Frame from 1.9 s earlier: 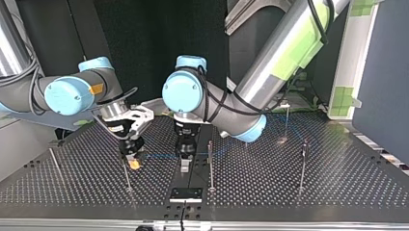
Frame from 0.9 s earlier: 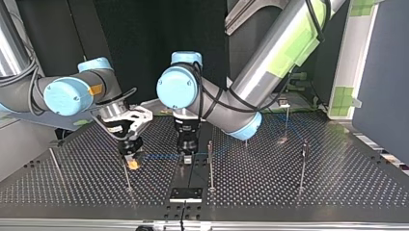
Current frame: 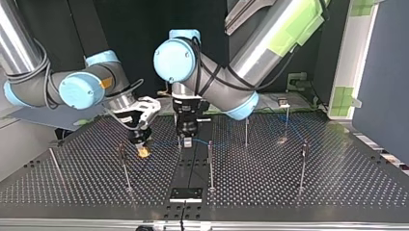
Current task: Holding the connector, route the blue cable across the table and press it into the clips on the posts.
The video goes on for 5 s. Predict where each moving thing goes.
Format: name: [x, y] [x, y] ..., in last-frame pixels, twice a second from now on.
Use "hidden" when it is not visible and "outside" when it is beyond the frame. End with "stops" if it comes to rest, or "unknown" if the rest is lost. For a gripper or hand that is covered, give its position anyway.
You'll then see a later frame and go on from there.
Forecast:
small dark cable connector: [149, 146] [152, 130] [154, 116] [152, 113] [151, 110] [151, 110] [142, 114] [135, 119] [131, 124] stops
robot's left gripper: [188, 145] [188, 133] [190, 121] [196, 104] [191, 108] [191, 114] [194, 122] [196, 131] [198, 132] [195, 126] [191, 118]
robot's right gripper: [148, 147] [153, 129] [153, 115] [153, 110] [150, 110] [149, 110] [141, 115] [135, 118] [130, 127] [132, 126] [133, 124]

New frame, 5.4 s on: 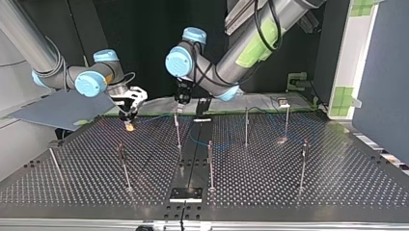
small dark cable connector: [134, 123] [133, 121] [132, 119] [134, 120] [135, 120] [135, 121] [133, 121] [124, 129] [118, 135] [111, 140] [104, 145]
robot's left gripper: [181, 107] [169, 104] [165, 102] [161, 114] [162, 116] [156, 121] [156, 121] [161, 122] [157, 128] [153, 135] [145, 145]
robot's right gripper: [134, 124] [133, 122] [131, 121] [132, 121] [134, 121] [134, 121] [132, 122] [123, 131] [117, 136] [111, 141] [102, 148]

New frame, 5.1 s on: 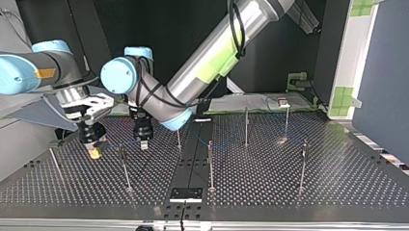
small dark cable connector: [102, 147] [99, 148] [95, 149] [87, 152] stops
robot's left gripper: [145, 148] [146, 156] [151, 164] [151, 163] [147, 157] [146, 148] [138, 146] [135, 134] [135, 133] [139, 132] [143, 121]
robot's right gripper: [101, 149] [98, 150] [95, 152] [86, 154] stops

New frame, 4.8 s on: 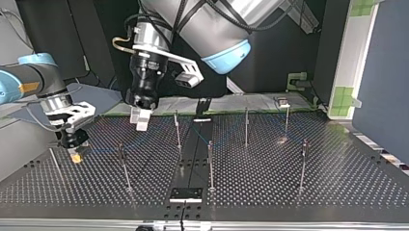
robot's left gripper: [139, 125] [146, 113] [154, 100] [172, 89] [182, 78] [190, 68] [200, 59] [210, 50] [221, 39] stops

